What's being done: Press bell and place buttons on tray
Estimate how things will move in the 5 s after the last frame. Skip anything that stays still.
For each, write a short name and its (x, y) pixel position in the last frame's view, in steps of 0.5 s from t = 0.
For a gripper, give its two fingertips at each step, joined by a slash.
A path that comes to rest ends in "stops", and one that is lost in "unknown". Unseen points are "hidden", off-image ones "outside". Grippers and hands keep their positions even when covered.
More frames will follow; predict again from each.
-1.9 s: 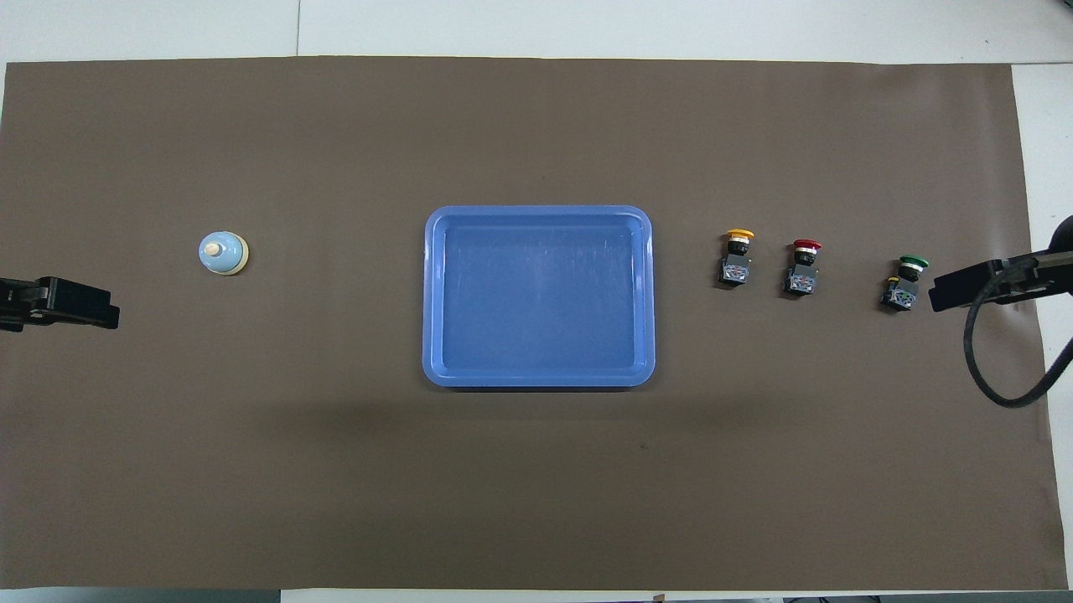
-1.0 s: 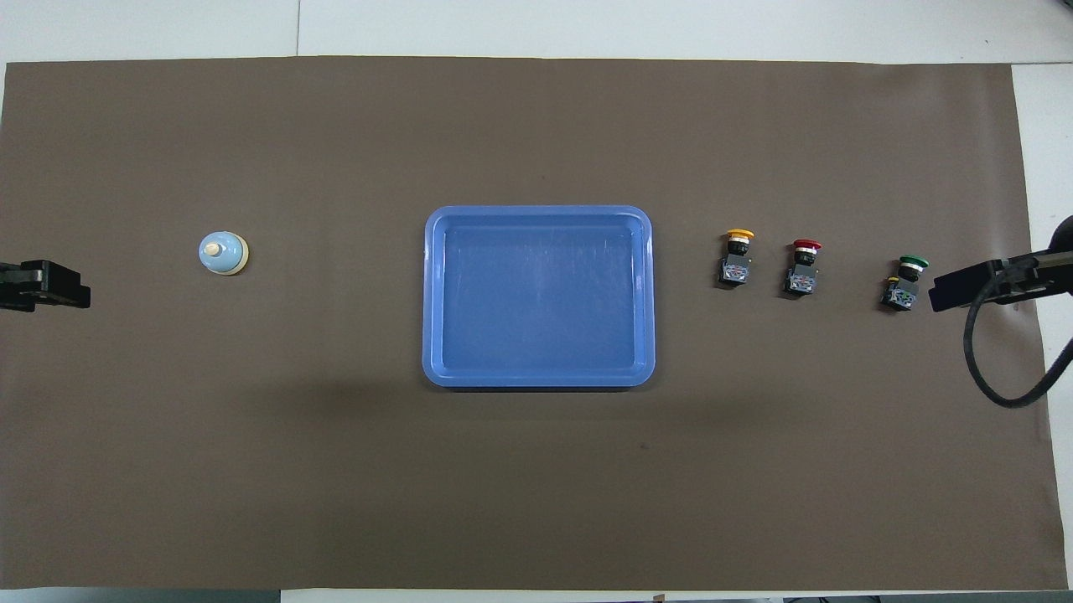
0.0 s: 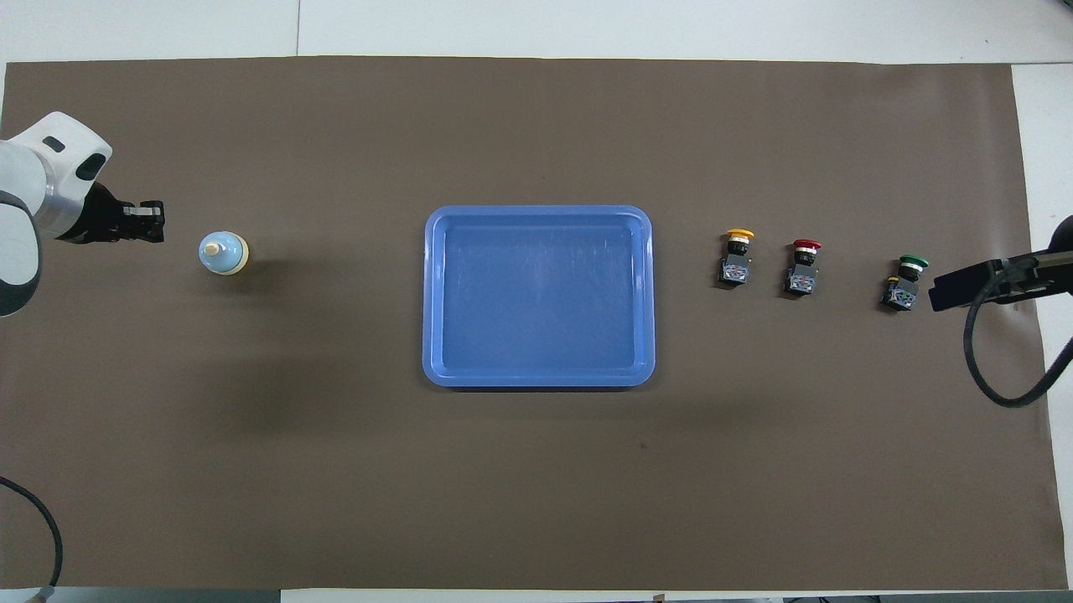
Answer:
robot's left gripper: (157, 234)/(156, 234) (202, 239)/(201, 239) (204, 240)/(204, 240) (132, 225)/(129, 226) (81, 239)/(12, 258) (63, 265)/outside (75, 275)/outside stops
robot's right gripper: (1031, 286)/(938, 299) (1031, 286)/(938, 299) (1031, 286)/(938, 299) (1031, 286)/(938, 299) (1031, 286)/(938, 299) (1032, 286)/(939, 299) (1037, 290)/(944, 302) (1013, 288)/(921, 296) (886, 294)/(806, 293) (803, 283)/(737, 277) (783, 285)/(722, 277)

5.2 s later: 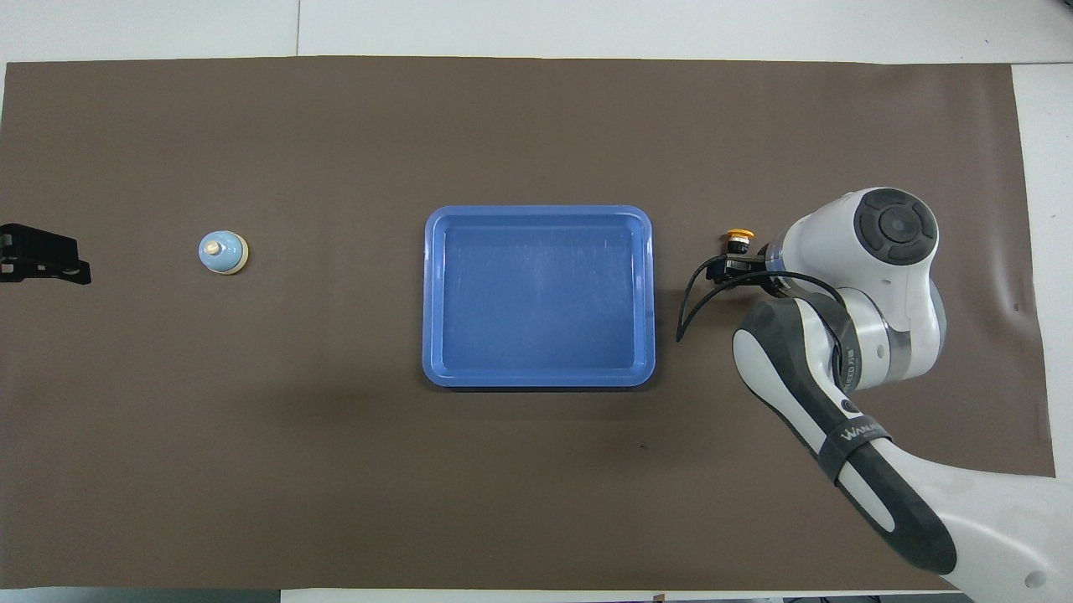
yellow push button: (736, 258) (736, 258) (736, 258) (738, 258) (714, 256) (656, 251) (615, 274) (610, 287) stops
robot's right gripper: (778, 286)/(719, 279) (768, 285)/(711, 276) (766, 281)/(711, 270) (753, 279)/(722, 272) (749, 273)/(724, 267) (685, 258)/(656, 253) (633, 296)/(606, 292) (625, 307)/(599, 304) (627, 314)/(591, 308) (665, 312)/(603, 297) (773, 277)/(707, 254)

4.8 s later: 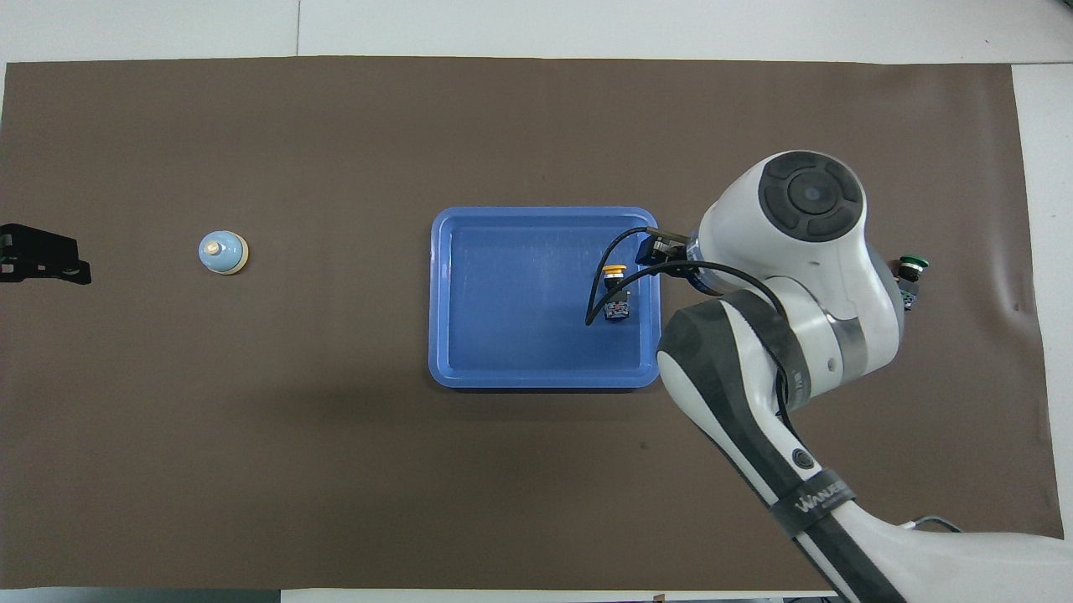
red push button: hidden hidden (803, 268) (803, 268) (800, 267) (785, 263) (707, 254) (626, 274) (572, 299) stops
robot's right gripper: (719, 292)/(655, 270) (835, 270)/(771, 246) (843, 282)/(785, 261) (824, 282)/(770, 262) (805, 278)/(779, 269) (798, 278)/(773, 270) (714, 263)/(686, 256) (603, 301)/(575, 296) (575, 310)/(549, 306) (584, 314)/(550, 307) (624, 303)/(566, 284)

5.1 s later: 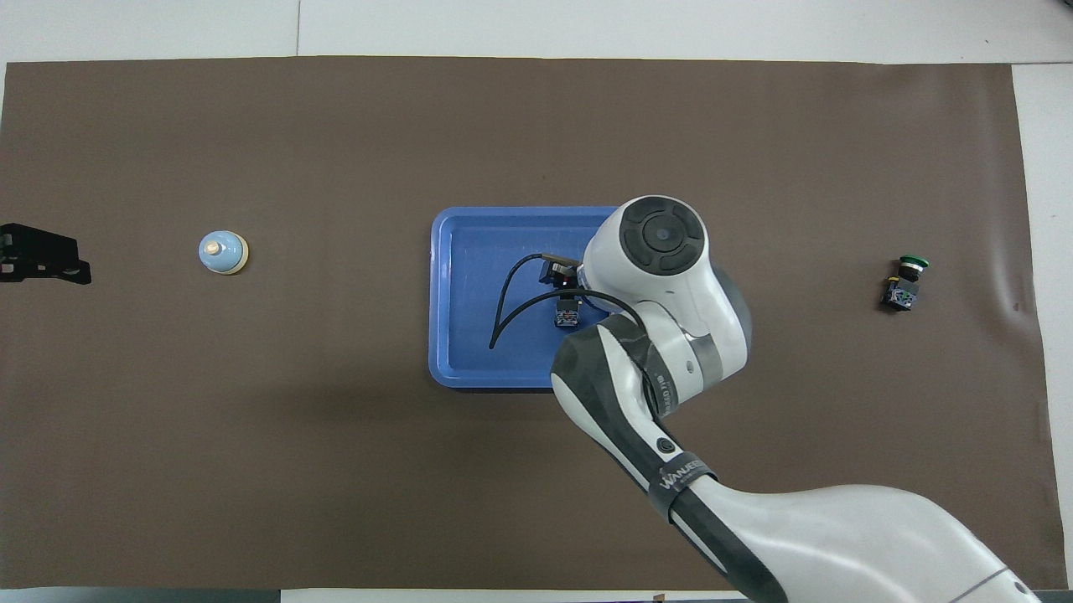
green push button: (905, 283) hidden (905, 283) (905, 283) (904, 283) (898, 281) (892, 276) (791, 258) (643, 270) (525, 301) hidden
robot's right gripper: (647, 297)/(587, 275) (824, 274)/(757, 254) (932, 287)/(867, 266) (942, 290)/(880, 270) (922, 290)/(865, 270) (905, 287)/(880, 278) (903, 291)/(877, 283) (811, 263)/(785, 254) (661, 274)/(633, 266) (539, 309)/(511, 305) (523, 309)/(498, 309)

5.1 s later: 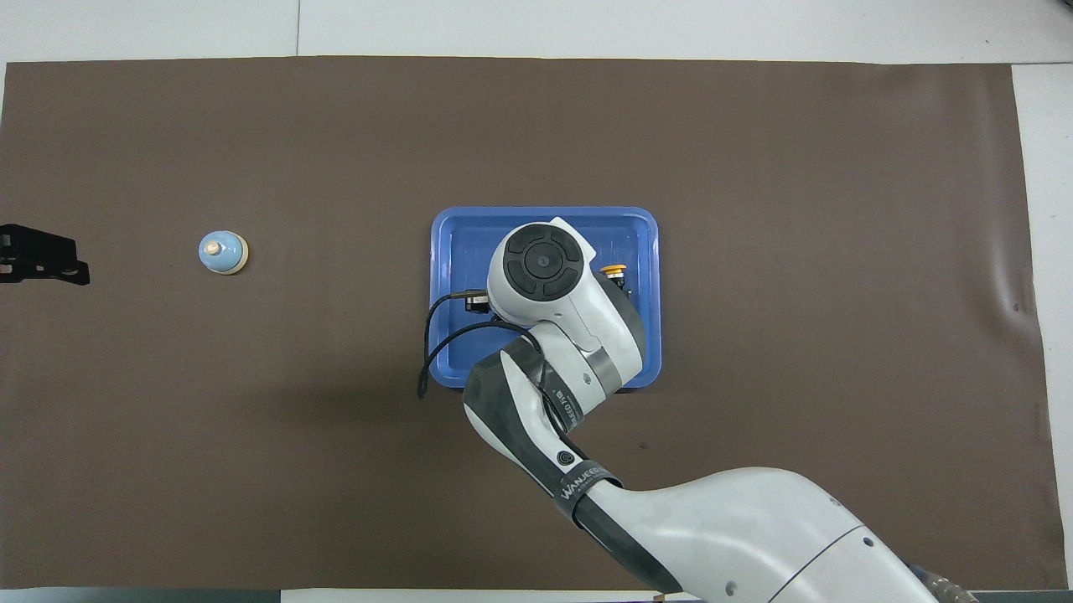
robot's left gripper: (71, 276)/outside (71, 276)/outside (71, 276)/outside (71, 276)/outside (71, 276)/outside (71, 276)/outside (71, 276)/outside (74, 275)/outside (91, 273)/(79, 276) (160, 252)/(159, 252) (182, 241)/(181, 242)
robot's right gripper: (525, 308)/(500, 308) (532, 316)/(507, 317) (550, 320)/(493, 317) (581, 309)/(517, 301) (689, 287)/(615, 273) (874, 272)/(792, 270) (1002, 292)/(906, 297) (1035, 290)/(937, 295) stops

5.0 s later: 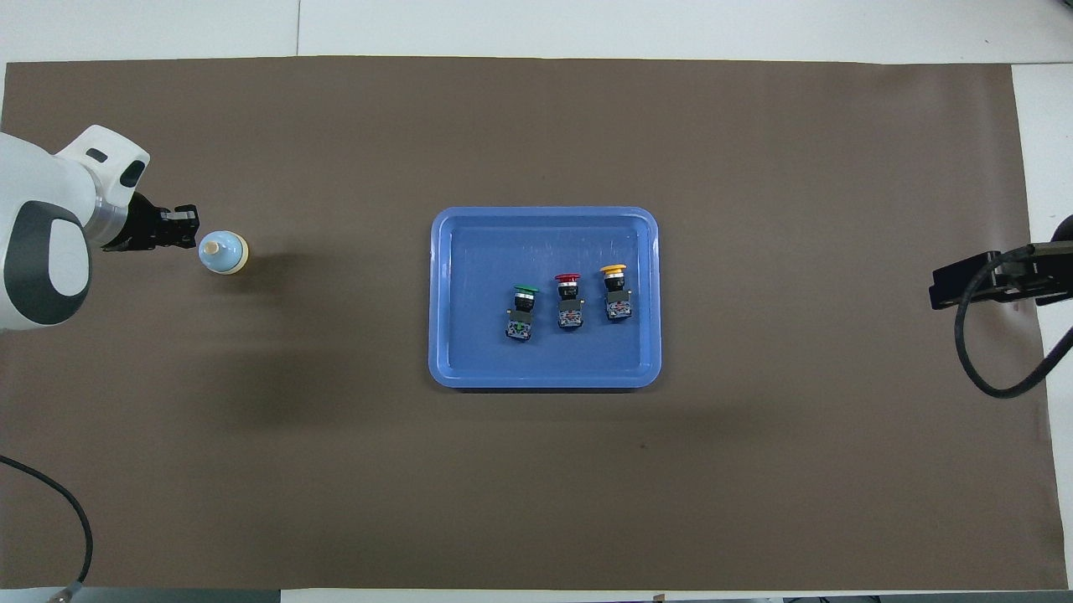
robot's left gripper: (184, 241)/(183, 241) (194, 235)/(193, 235) (195, 235)/(195, 235) (203, 241)/(202, 241) (205, 246)/(205, 246) (204, 246)/(204, 246) (141, 239)/(141, 239) (41, 260)/(27, 263) (62, 272)/outside (96, 285)/(10, 300) (99, 285)/(12, 299)

